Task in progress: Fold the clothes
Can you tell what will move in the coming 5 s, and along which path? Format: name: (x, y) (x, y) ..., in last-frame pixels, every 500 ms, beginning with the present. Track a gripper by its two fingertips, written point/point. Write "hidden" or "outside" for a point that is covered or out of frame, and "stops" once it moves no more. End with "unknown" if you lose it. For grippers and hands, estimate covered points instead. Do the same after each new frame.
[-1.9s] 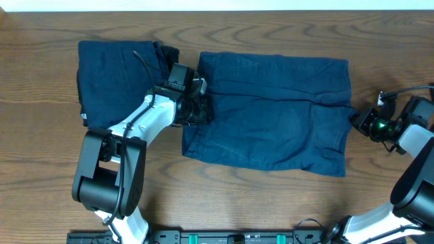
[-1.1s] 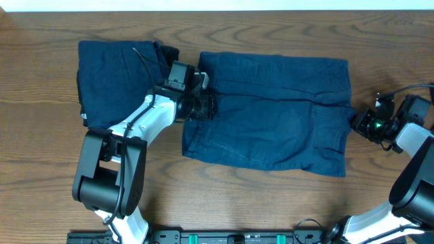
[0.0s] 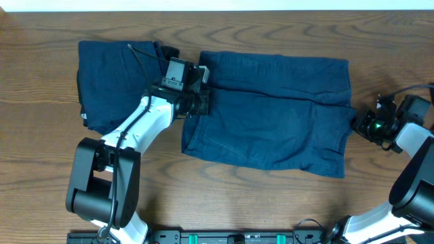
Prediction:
robot's left gripper: (209, 103)/(210, 103) (202, 108)/(203, 108) (202, 117)/(202, 117) (190, 112)/(207, 113) (181, 115)/(201, 116) (179, 130)/(199, 130) (178, 133)/(198, 133) stops
robot's right gripper: (352, 122)/(352, 122) (355, 122)/(355, 122) (361, 123)/(361, 123) (360, 119)/(369, 126) (355, 138)/(355, 138) (336, 161)/(336, 161) (334, 160)/(334, 160) (343, 157)/(343, 157) (337, 163)/(337, 163) (332, 170)/(332, 170) (332, 170)/(332, 170)

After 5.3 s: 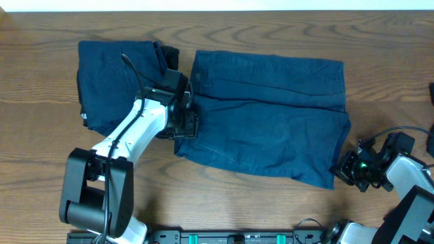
dark blue shorts: (265, 116) (265, 116) (265, 116) (262, 119) (260, 119) (260, 120) (259, 120) (261, 119) (266, 117) (281, 118) (281, 118)
robot's left gripper: (175, 133)/(196, 133) (177, 140)/(195, 140) (190, 143)/(190, 143) (183, 146)/(184, 146) (174, 150)/(180, 151) (171, 133)/(189, 133) (193, 107)/(199, 107) (195, 121)/(200, 121) (204, 118)/(210, 118) (220, 103)/(225, 103) (214, 83)/(223, 83)
robot's right gripper: (332, 170)/(332, 170) (333, 170)/(333, 170) (333, 170)/(333, 170) (333, 170)/(333, 170) (333, 170)/(333, 170) (346, 148)/(350, 152) (334, 110)/(334, 110) (329, 121)/(329, 121) (354, 119)/(354, 119) (359, 116)/(360, 117) (340, 97)/(344, 99)

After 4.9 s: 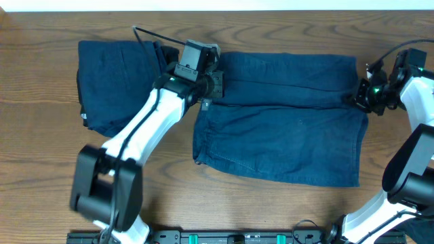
robot's left gripper: (216, 81)/(224, 81) (207, 88)/(220, 87) (210, 101)/(222, 101) (202, 129)/(215, 128) (195, 143)/(209, 143) (197, 143)/(212, 143) (197, 151)/(211, 151) (206, 158)/(207, 158) (205, 165)/(205, 165) (198, 164)/(206, 163) (209, 112)/(219, 113)
robot's right gripper: (343, 100)/(345, 101) (330, 98)/(335, 100) (329, 103)/(335, 105) (329, 104)/(337, 106) (329, 103)/(338, 107) (329, 104)/(339, 107) (329, 104)/(338, 107) (329, 104)/(338, 107) (329, 108)/(337, 112) (337, 105)/(339, 106) (304, 100)/(304, 100)

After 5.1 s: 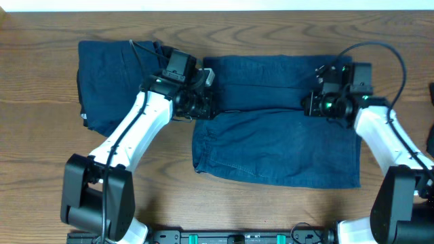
dark blue shorts: (279, 121) (279, 121) (277, 120) (274, 119) (273, 118) (275, 115) (277, 112) (277, 109) (275, 107) stops
robot's left gripper: (211, 110)/(221, 111) (231, 118)/(240, 119) (226, 115)/(235, 116) (221, 111)/(230, 112) (212, 90)/(221, 91) (242, 114)/(251, 116) (247, 114)/(256, 116) (234, 101)/(243, 102) (227, 93)/(236, 93) (222, 115)/(231, 116) (225, 116)/(234, 116)
robot's right gripper: (301, 102)/(301, 102) (288, 108)/(288, 108) (296, 114)/(296, 114) (326, 114)/(328, 115) (331, 117)/(335, 119) (335, 140)/(335, 140) (345, 116)/(345, 117) (353, 111)/(355, 113) (309, 100)/(309, 100) (278, 114)/(278, 114) (306, 114)/(307, 114)

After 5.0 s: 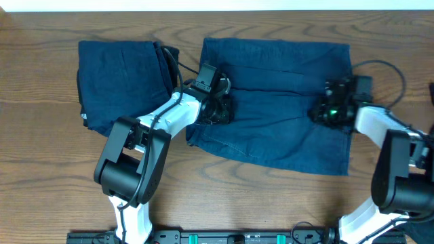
robot's left gripper: (225, 116)/(234, 116) (226, 111)/(235, 111) (202, 113)/(214, 113) (188, 137)/(202, 138) (186, 141)/(199, 142) (186, 140)/(200, 141) (186, 140)/(200, 141) (181, 142)/(200, 143) (178, 145)/(199, 143) (186, 148)/(205, 142) (190, 148)/(206, 141)
robot's right gripper: (310, 113)/(311, 114) (335, 101)/(335, 101) (343, 137)/(343, 137) (346, 166)/(356, 175) (341, 170)/(351, 181) (338, 165)/(347, 176) (338, 164)/(345, 174) (339, 164)/(344, 171) stops

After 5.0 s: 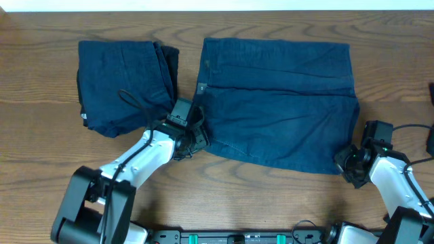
dark blue shorts: (277, 104) (272, 110) (265, 110) (262, 103) (263, 96) (261, 93) (260, 92) (260, 92) (260, 93) (269, 103) (285, 117)
robot's left gripper: (190, 148)/(206, 141) (194, 154)/(195, 153) (186, 169)/(187, 169) (189, 138)/(190, 138) (182, 93)/(183, 93) (184, 77)/(185, 77) (175, 80)/(189, 76) (194, 80)/(195, 80) (217, 108)/(218, 108) (238, 127)/(239, 127) (244, 120)/(245, 120)
robot's right gripper: (340, 166)/(342, 169) (340, 171)/(340, 171) (356, 155)/(356, 155) (367, 106)/(367, 106) (345, 70)/(345, 70) (325, 57)/(325, 57) (304, 49)/(319, 53) (317, 62)/(317, 62) (306, 96)/(306, 96) (337, 126)/(337, 126) (345, 113)/(345, 113)

